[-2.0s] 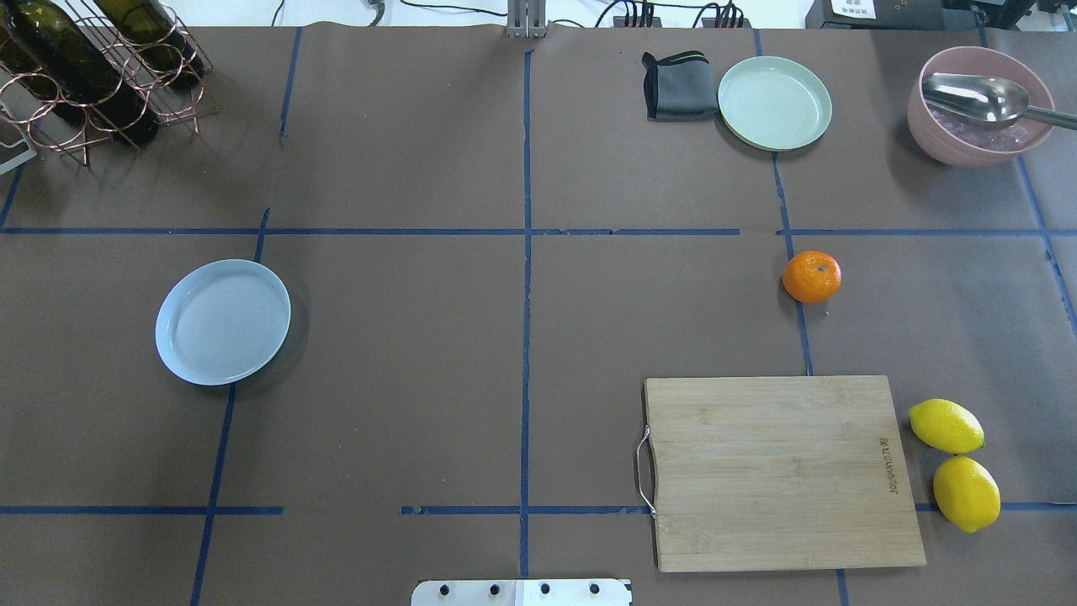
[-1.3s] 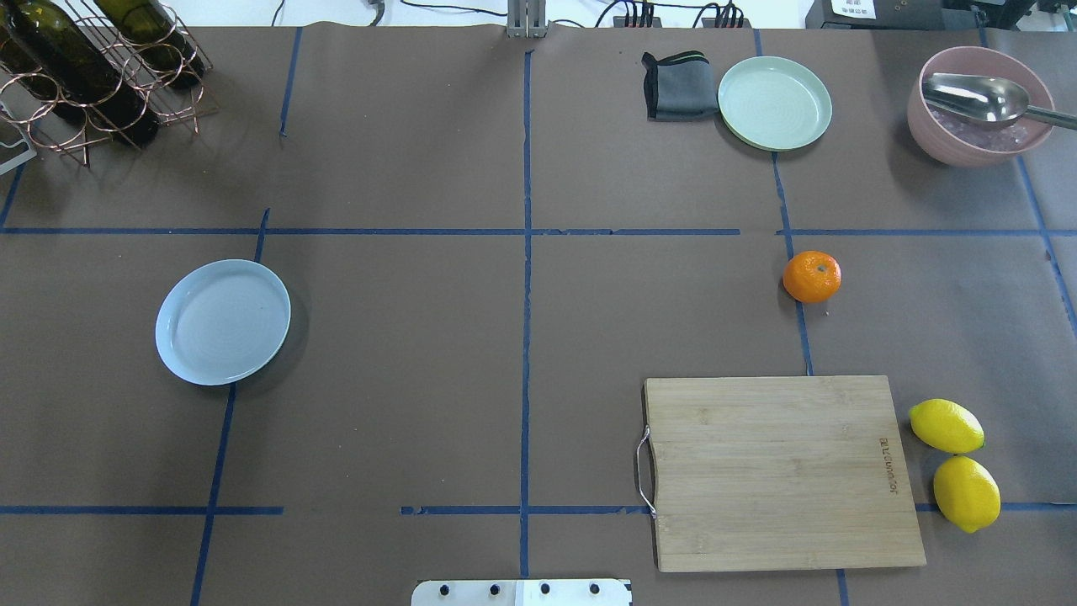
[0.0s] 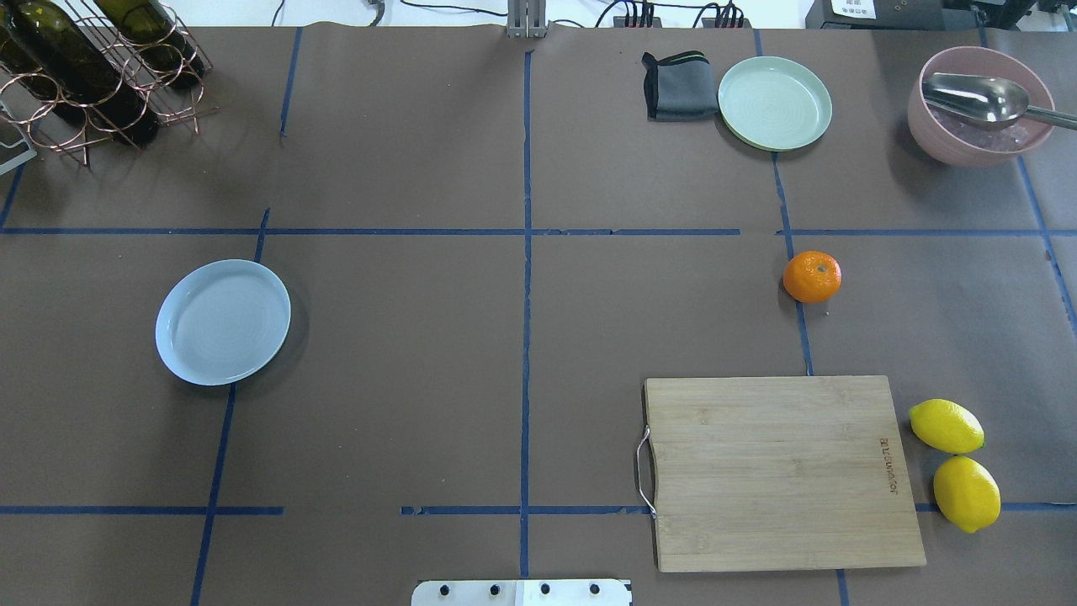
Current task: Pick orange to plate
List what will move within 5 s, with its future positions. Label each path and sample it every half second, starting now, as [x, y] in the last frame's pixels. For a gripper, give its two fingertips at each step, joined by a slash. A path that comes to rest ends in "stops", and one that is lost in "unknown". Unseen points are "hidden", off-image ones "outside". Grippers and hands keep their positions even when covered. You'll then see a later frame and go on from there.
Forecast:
light blue plate: [222, 322] [222, 322] [222, 322] [222, 322] [222, 322] [229, 315] [312, 288] [438, 242] [482, 259] [526, 276] [535, 279]
robot's left gripper: outside [58, 258]/[109, 270] [121, 294]/[158, 298] [144, 303]/[173, 306] [162, 303]/[185, 306] [181, 302]/[182, 302] [260, 267]/[262, 268] [413, 231]/[414, 231] [474, 261]/[475, 261] [469, 266]/[477, 266] [386, 215]/[445, 228]

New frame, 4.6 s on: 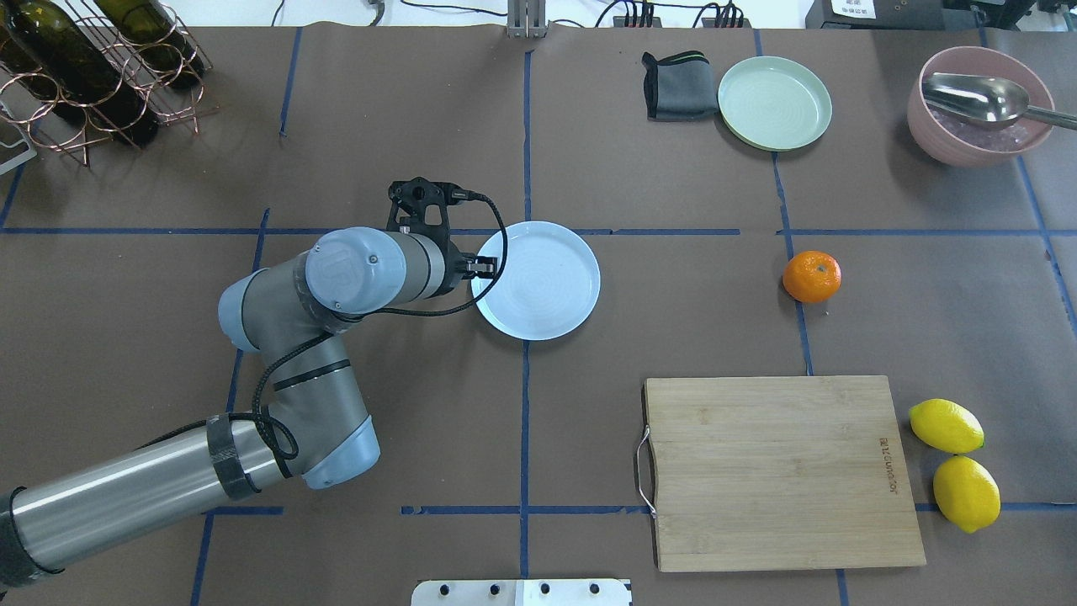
orange: [811, 276] [811, 276] [811, 276] [811, 276] [811, 276] [811, 276] [811, 276] [811, 276] [811, 276] [794, 275] [737, 268]
robot's left gripper: [461, 263]/[480, 265] [348, 195]/[409, 212] [91, 119]/[159, 148] outside outside outside stops
robot's right gripper: outside outside outside outside [1023, 208]/outside [866, 225]/[925, 204] [786, 250]/[842, 233] [781, 264]/[836, 247] [780, 278]/[835, 260] [776, 283]/[822, 267] [673, 263]/[719, 255]

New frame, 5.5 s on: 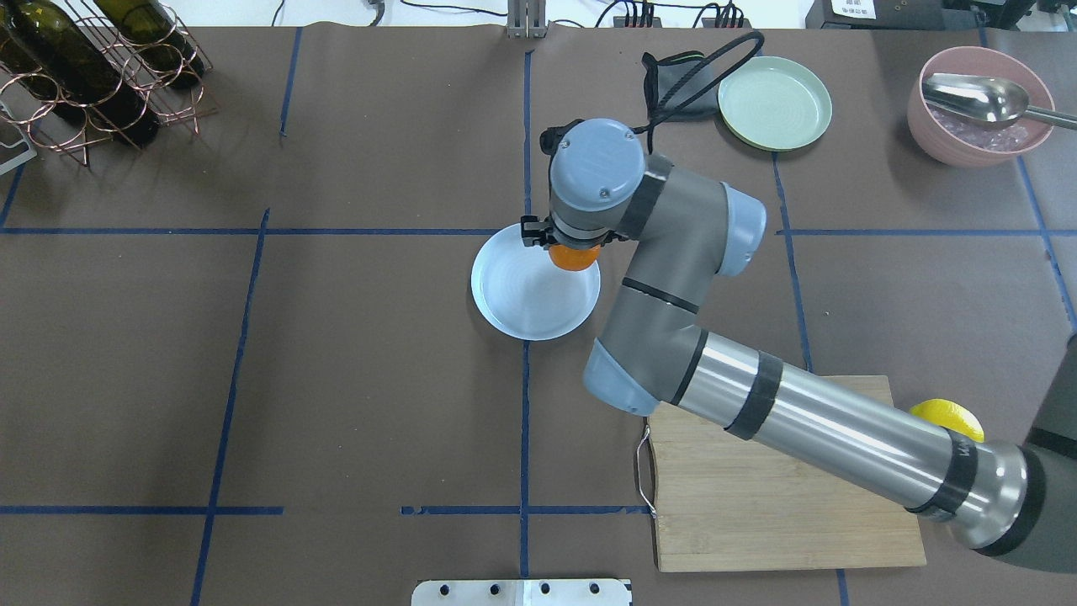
orange: [574, 244] [550, 263] [539, 276] stops
robot's right gripper: [555, 243]/[604, 240] [525, 270]/[572, 268] [508, 278]/[565, 274] [519, 237]/[580, 234] [663, 171]/[728, 155] [908, 156]/[966, 123] outside outside stops

